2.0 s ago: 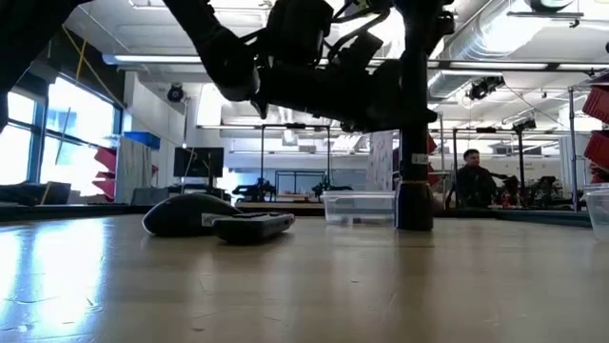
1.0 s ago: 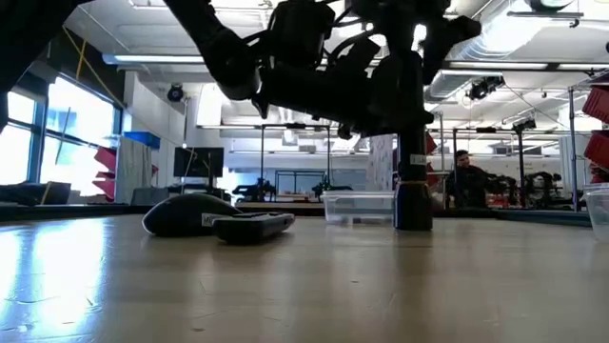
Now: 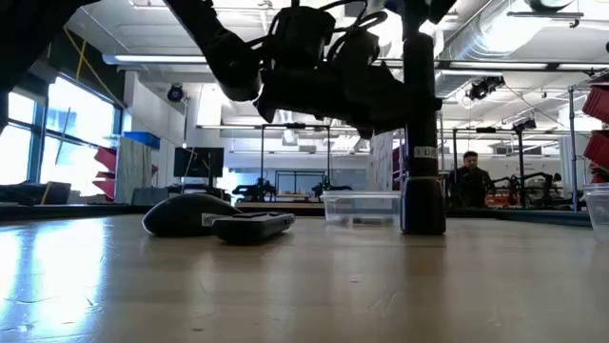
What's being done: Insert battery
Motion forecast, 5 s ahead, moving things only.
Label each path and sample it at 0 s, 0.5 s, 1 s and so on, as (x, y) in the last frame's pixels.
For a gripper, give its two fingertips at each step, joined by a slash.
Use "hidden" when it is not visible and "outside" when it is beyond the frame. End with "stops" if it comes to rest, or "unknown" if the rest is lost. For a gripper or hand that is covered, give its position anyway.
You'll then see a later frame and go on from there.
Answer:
black flashlight: (421, 136) (421, 127) (426, 114) (447, 103) (455, 97) stops
left gripper: (442, 104)/(425, 111) (439, 93)/(442, 102) (455, 83)/(432, 96) (479, 72)/(452, 88) (489, 65)/(462, 83) stops
right gripper: (411, 40)/(435, 25) (407, 11)/(446, 12) outside outside outside outside outside outside outside outside outside

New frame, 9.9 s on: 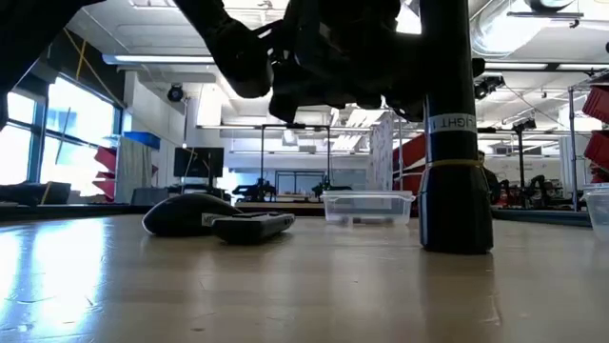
black flashlight: (450, 95) (454, 102) (448, 117) (430, 126) (429, 129) (433, 130) (437, 131) (441, 133) (442, 136) stops
left gripper: (484, 67)/(458, 84) (481, 74)/(455, 89) (463, 81)/(441, 97) (443, 93)/(425, 105) (445, 98)/(426, 108) (451, 101)/(431, 110) (457, 103)/(437, 111) (462, 105)/(443, 112) (464, 109)/(445, 114) (463, 113)/(445, 117) (462, 113)/(445, 118)
right gripper: outside outside (409, 13)/(435, 24) (413, 16)/(436, 30) (416, 16)/(437, 24) (418, 16)/(439, 21) (422, 17)/(442, 26) (426, 18)/(445, 30) (425, 34)/(447, 38) (423, 57)/(448, 47) (426, 63)/(451, 54)

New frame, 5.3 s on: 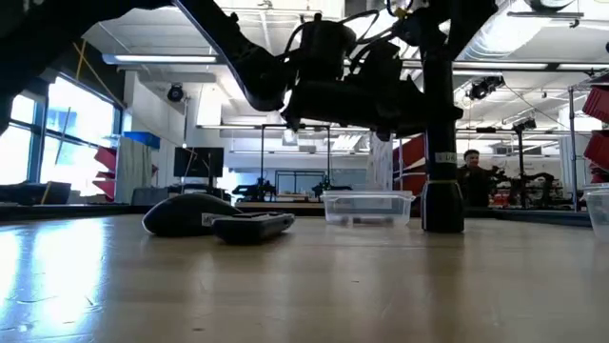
right gripper: (428, 69)/(449, 60) (424, 45)/(448, 34) (430, 61)/(448, 56) (431, 63)/(448, 58) (433, 69)/(452, 65) (432, 73)/(455, 71) (431, 71)/(451, 68) (431, 67)/(450, 63) (433, 68)/(452, 64) (437, 65)/(457, 61) (440, 61)/(462, 58)

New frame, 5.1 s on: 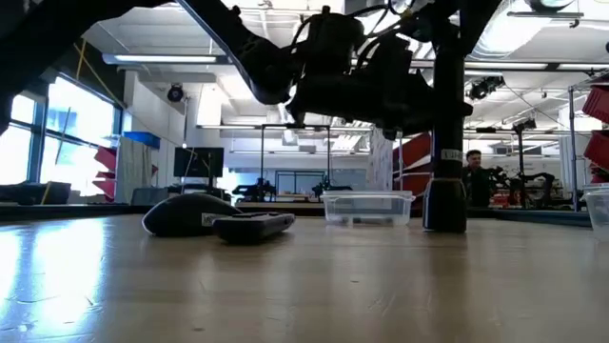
right gripper: (442, 60)/(463, 57) (438, 53)/(459, 48) (436, 53)/(454, 48) (434, 53)/(451, 49) (429, 55)/(446, 50) (426, 57)/(440, 52) (426, 45)/(440, 37) (427, 50)/(445, 40) (432, 56)/(447, 50) (436, 58)/(450, 53) (438, 64)/(451, 60)

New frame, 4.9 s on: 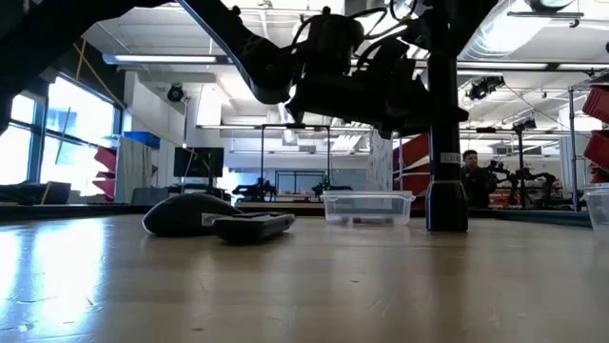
black flashlight: (444, 140) (444, 140) (441, 143) (436, 146) (435, 146) (433, 146) (433, 145) (437, 143) (440, 140) (442, 138) (444, 135)
left gripper: (468, 115)/(452, 119) (468, 116)/(452, 120) (464, 121)/(449, 123) (458, 126)/(444, 127) (457, 126)/(443, 127) (456, 127)/(441, 127) (456, 126)/(442, 127) (460, 124)/(444, 125) (464, 121)/(447, 123) (465, 118)/(447, 122) (467, 114)/(447, 120)
right gripper: (438, 64)/(451, 60) (437, 65)/(450, 60) (434, 66)/(446, 63) (430, 69)/(443, 70) (429, 67)/(445, 71) (429, 65)/(447, 73) (428, 62)/(448, 69) (429, 58)/(449, 58) (429, 53)/(450, 47) (431, 53)/(452, 48) (434, 54)/(454, 53)

